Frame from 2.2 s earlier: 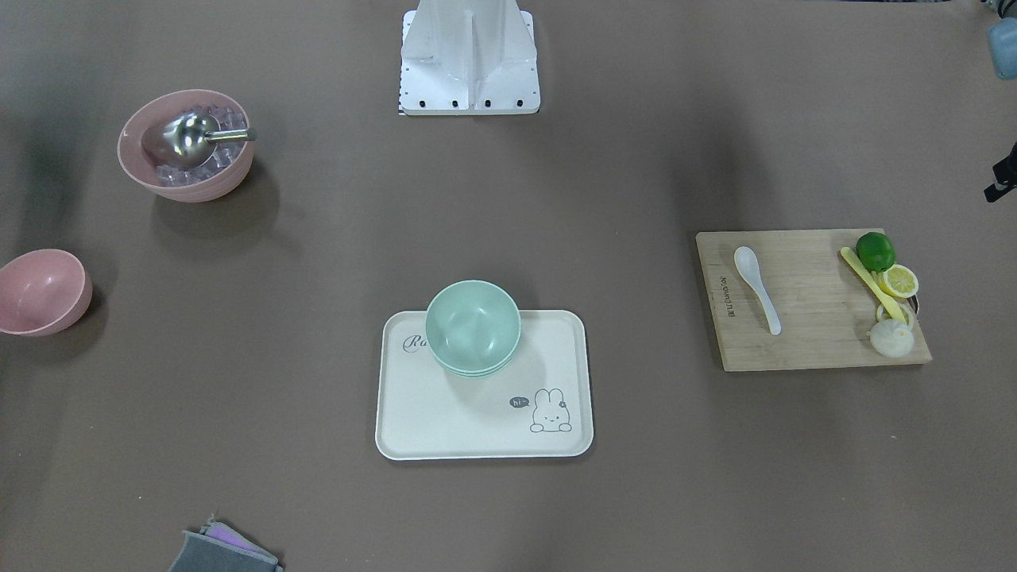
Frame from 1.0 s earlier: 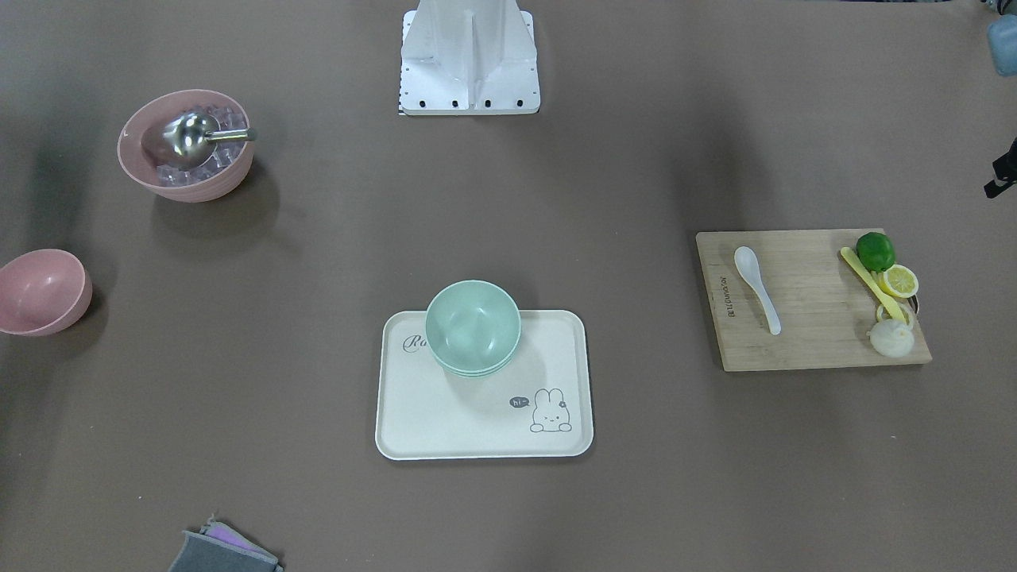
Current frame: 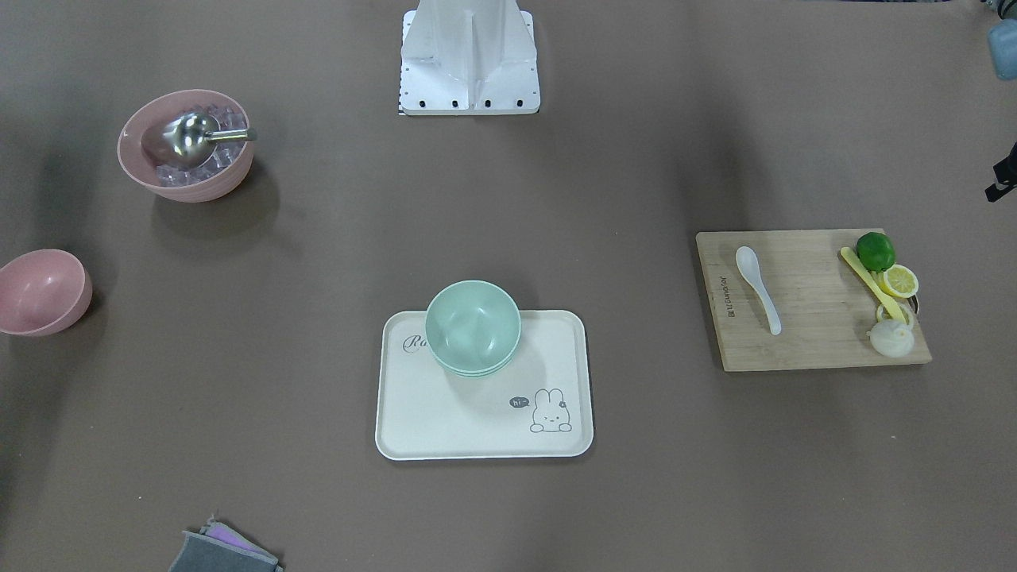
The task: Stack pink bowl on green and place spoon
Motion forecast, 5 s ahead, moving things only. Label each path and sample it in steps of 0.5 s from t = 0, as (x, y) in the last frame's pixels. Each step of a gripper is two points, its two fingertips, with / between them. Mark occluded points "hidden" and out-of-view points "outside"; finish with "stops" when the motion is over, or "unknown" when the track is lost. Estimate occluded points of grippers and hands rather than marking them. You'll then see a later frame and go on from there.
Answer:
small pink bowl: (41, 292) (41, 292) (41, 292) (41, 292) (41, 292) (42, 293) (47, 299) (52, 304) (153, 309) (317, 314) (421, 317)
robot's left gripper: outside/(990, 198) outside/(989, 202) outside/(989, 205) outside/(989, 205) outside/(989, 205) outside/(988, 206) outside/(989, 206) outside/(989, 206) outside/(969, 224) (945, 266)/(892, 267) (894, 280)/(842, 284)
robot's right gripper: outside outside outside outside (7, 304)/outside (23, 313)/outside (18, 308)/outside (3, 307)/outside (67, 337)/(64, 338) (279, 327)/(277, 327) (408, 304)/(406, 303)

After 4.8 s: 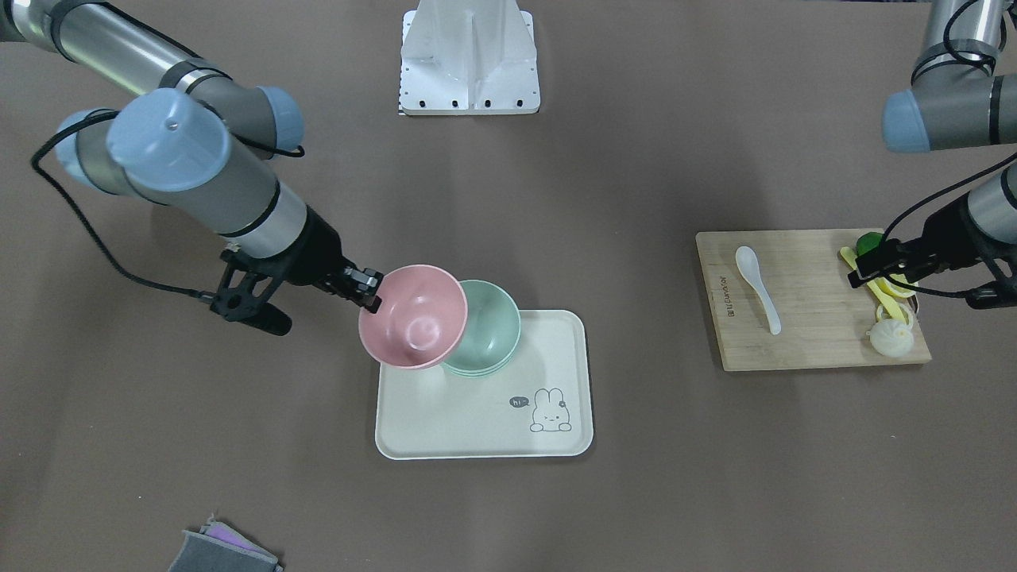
small pink bowl: (413, 316) (433, 318) (453, 320) (473, 323) stops
robot's left gripper: (904, 279)/(852, 282) (885, 280)/(833, 285) (852, 278)/(802, 285) (814, 281)/(765, 290) (794, 293)/(760, 299) (772, 296)/(760, 298) (770, 296)/(751, 299) (772, 294)/(751, 298) (772, 289)/(747, 298) (773, 284)/(746, 304) (765, 283)/(744, 302)
robot's right gripper: (377, 311)/(374, 310) (426, 305)/(423, 304) (438, 307)/(435, 306) (443, 307)/(435, 305) (461, 308)/(412, 295) (450, 309)/(397, 294) (446, 309)/(393, 294) (446, 309)/(393, 294) (439, 304)/(386, 289) (432, 304)/(380, 289) (314, 315)/(265, 298)

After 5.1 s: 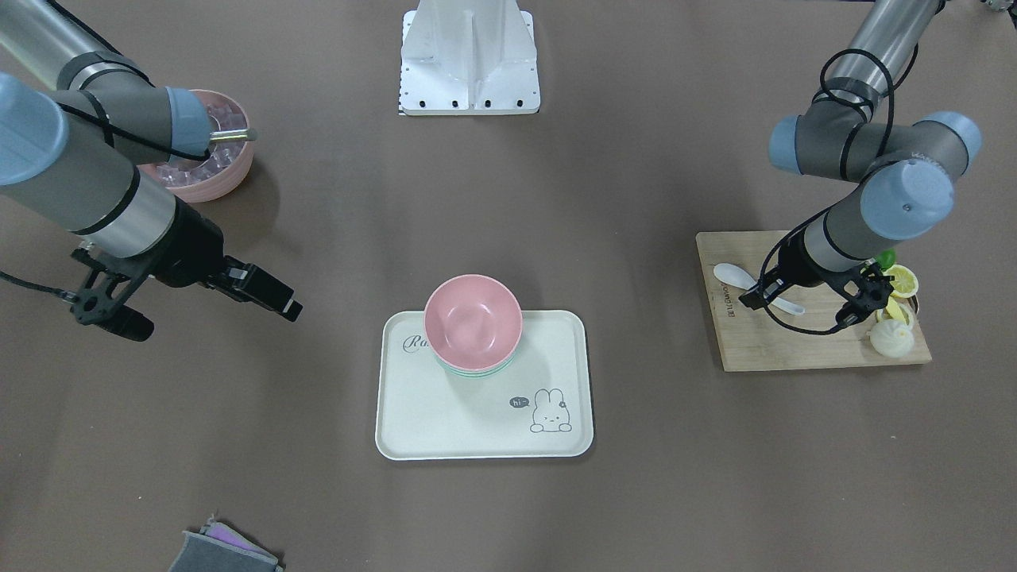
white spoon: (755, 288) (755, 288) (752, 288) (727, 290) (652, 300) (576, 310) (528, 321) (504, 335) (492, 340) stops
robot's left gripper: (764, 283)/(743, 301) (759, 280)/(739, 298) (750, 282)/(738, 294) (741, 283)/(731, 292) (680, 289)/(669, 297) (584, 307)/(569, 312) (503, 318)/(487, 322) (500, 322)/(461, 330) (627, 281)/(577, 282) (805, 229)/(757, 219) (949, 212)/(895, 200)
robot's right gripper: (301, 316)/(252, 299) (276, 319)/(228, 302) (271, 319)/(223, 301) (261, 320)/(214, 301) (162, 325)/(117, 309) (16, 305)/outside outside outside outside outside outside

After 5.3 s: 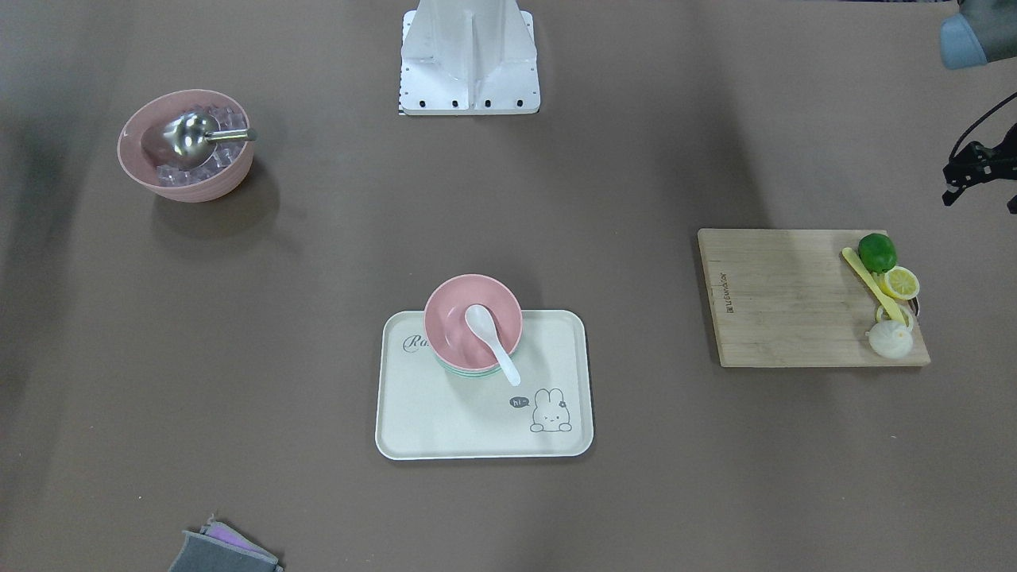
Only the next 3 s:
robot's left gripper: (1005, 212)/(945, 204) (1012, 207)/(952, 201) (1011, 201)/(956, 193) outside/(969, 193) outside/(981, 194) stops

